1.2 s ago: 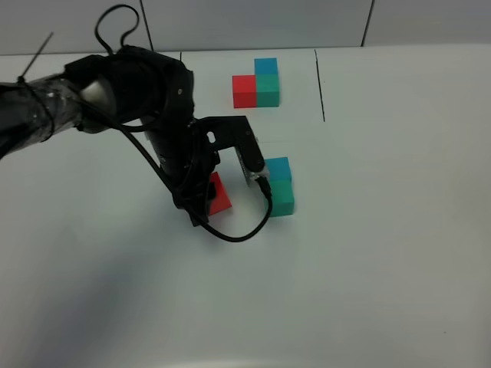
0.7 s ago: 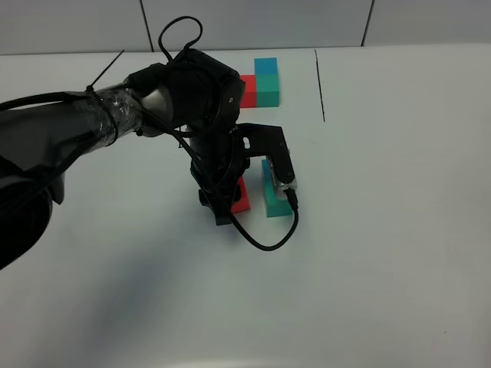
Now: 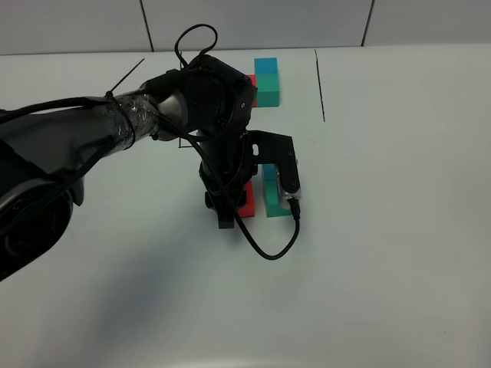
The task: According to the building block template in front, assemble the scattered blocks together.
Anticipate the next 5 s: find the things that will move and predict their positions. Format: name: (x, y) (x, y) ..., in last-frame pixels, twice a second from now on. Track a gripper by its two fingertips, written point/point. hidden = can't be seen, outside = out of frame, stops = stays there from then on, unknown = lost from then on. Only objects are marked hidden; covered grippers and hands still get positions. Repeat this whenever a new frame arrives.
red block: (241, 199) (249, 200) stops
black robot gripper: (229, 225)/(229, 192) (236, 227)/(235, 194) (240, 227)/(239, 194) (240, 227)/(239, 194) (235, 219)/(233, 188) (221, 198)/(218, 174) (207, 177)/(203, 159) (160, 136)/(154, 124) (62, 94)/(55, 84) (6, 117)/(0, 107) outside

